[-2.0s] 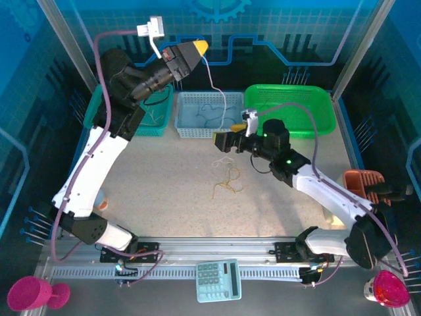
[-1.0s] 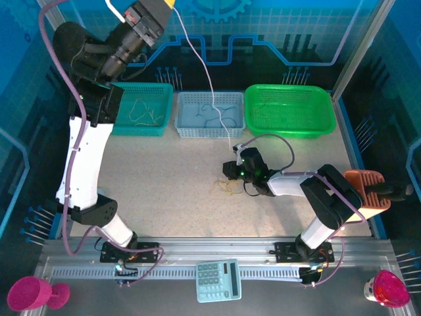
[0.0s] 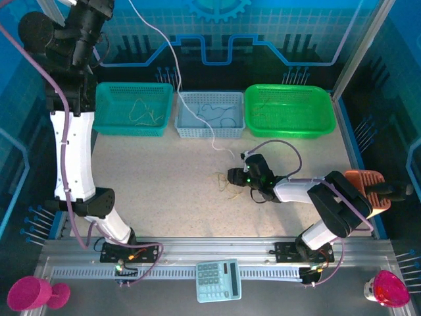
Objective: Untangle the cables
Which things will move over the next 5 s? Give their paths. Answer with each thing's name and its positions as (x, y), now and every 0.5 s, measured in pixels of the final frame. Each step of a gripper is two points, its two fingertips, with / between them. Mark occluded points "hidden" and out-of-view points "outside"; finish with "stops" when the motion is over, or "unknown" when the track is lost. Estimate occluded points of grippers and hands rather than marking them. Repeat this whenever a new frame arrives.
white cable: (179, 78) (137, 66) (128, 69) (127, 75) (128, 89) (132, 104) (135, 110) (139, 113) stops
thin yellow cable: (223, 182) (223, 182) (223, 182) (223, 182) (223, 182) (223, 182) (223, 182) (223, 182) (223, 182) (223, 180) (225, 173)
robot's left gripper: outside outside outside outside (90, 16)/(91, 15) (118, 79)/(118, 79) (110, 107)/(125, 97) (113, 92)/(132, 78) (158, 124)/(172, 110) (162, 134)/(174, 118) (165, 133)/(176, 117)
robot's right gripper: (230, 173)/(239, 173) (231, 174)/(243, 174) (226, 170)/(242, 168) (224, 167)/(241, 165) (231, 162)/(248, 159) (238, 160)/(256, 158) (242, 162)/(260, 161) (240, 166)/(253, 166) (222, 172)/(231, 171) (214, 178)/(223, 176) (219, 173)/(219, 173)

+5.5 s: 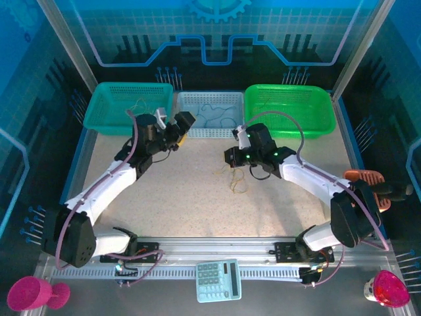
thin yellow cable: (227, 167) (229, 163) (229, 155) (229, 147) (242, 134) (261, 118) (264, 120) stops
robot's left gripper: (186, 134)/(195, 118) (192, 150)/(204, 140) (211, 156)/(224, 155) (228, 157)/(240, 158) (230, 159)/(239, 160) (224, 156)/(235, 158) (217, 153)/(232, 154) (200, 154)/(217, 150) (192, 156)/(207, 149) (193, 158)/(209, 151) (196, 162)/(211, 155)
robot's right gripper: (224, 157)/(225, 156) (231, 146)/(231, 146) (231, 138)/(232, 138) (231, 139)/(231, 139) (245, 122)/(245, 122) (274, 98)/(275, 99) (269, 100)/(281, 109) (234, 134)/(247, 135) (233, 169)/(243, 168) (234, 174)/(239, 173) (236, 165)/(236, 165)

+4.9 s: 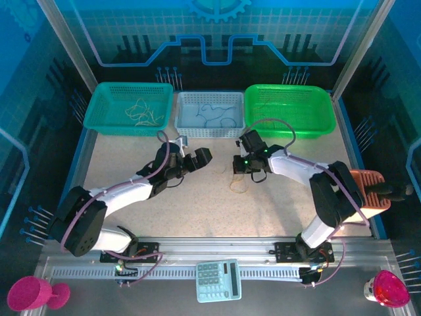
thin yellow cable: (230, 172) (229, 168) (228, 165) (228, 163) (231, 152) (236, 143) (242, 137) (251, 121) (264, 109) (270, 109) (270, 109)
robot's left gripper: (195, 161)/(211, 154) (207, 157)/(214, 150) (215, 156)/(218, 149) (217, 153)/(217, 153) (225, 125)/(225, 125) (231, 111)/(231, 111) (229, 111)/(229, 111) (222, 123)/(226, 116) (210, 131)/(220, 124) (207, 143)/(220, 136) (207, 147)/(221, 141)
robot's right gripper: (236, 168)/(236, 168) (234, 160)/(234, 160) (233, 158)/(234, 158) (233, 157)/(233, 157) (233, 158)/(233, 158) (232, 160)/(235, 160) (243, 156)/(243, 156) (258, 125)/(258, 125) (270, 102)/(270, 102) (271, 112)/(286, 119) (268, 126)/(281, 131)

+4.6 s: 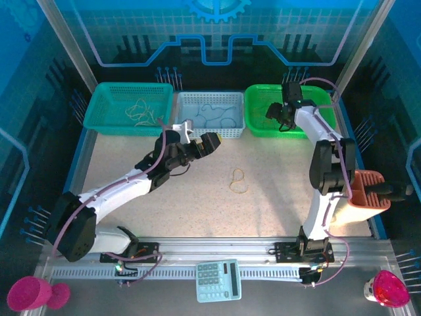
looped yellow cable: (237, 181) (237, 181) (237, 181) (237, 181) (239, 182) (237, 179) (236, 171) (236, 161) (236, 146) (242, 122) (256, 114)
robot's left gripper: (207, 145)/(221, 138) (206, 148)/(221, 142) (205, 149)/(221, 143) (205, 150)/(221, 144) (206, 151)/(221, 145) (206, 151)/(221, 145) (217, 157)/(230, 160) (230, 153)/(241, 160) (241, 161)/(243, 163) (240, 167)/(242, 168) (237, 167)/(242, 169)
robot's right gripper: (272, 115)/(286, 122) (262, 135)/(275, 140) (248, 180)/(259, 181) (245, 187)/(253, 188) (248, 187)/(252, 188) (245, 184)/(246, 184) (244, 152)/(244, 152) (242, 152)/(242, 152) (243, 141)/(243, 141) (255, 113)/(255, 113) (272, 103)/(272, 103)

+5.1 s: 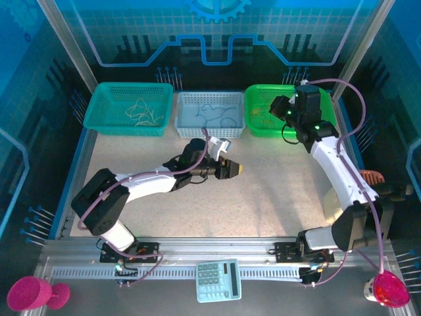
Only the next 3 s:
robot's left gripper: (236, 165)/(242, 168) (225, 156)/(239, 163) (174, 129)/(195, 130) (128, 129)/(153, 125) (128, 153)/(151, 149) (135, 151)/(157, 149) (134, 147)/(156, 146)
robot's right gripper: (275, 102)/(275, 102) (278, 95)/(280, 96) (274, 112)/(293, 123) (287, 128)/(309, 136) (280, 141)/(303, 143) (274, 150)/(297, 147) (276, 147)/(299, 146)

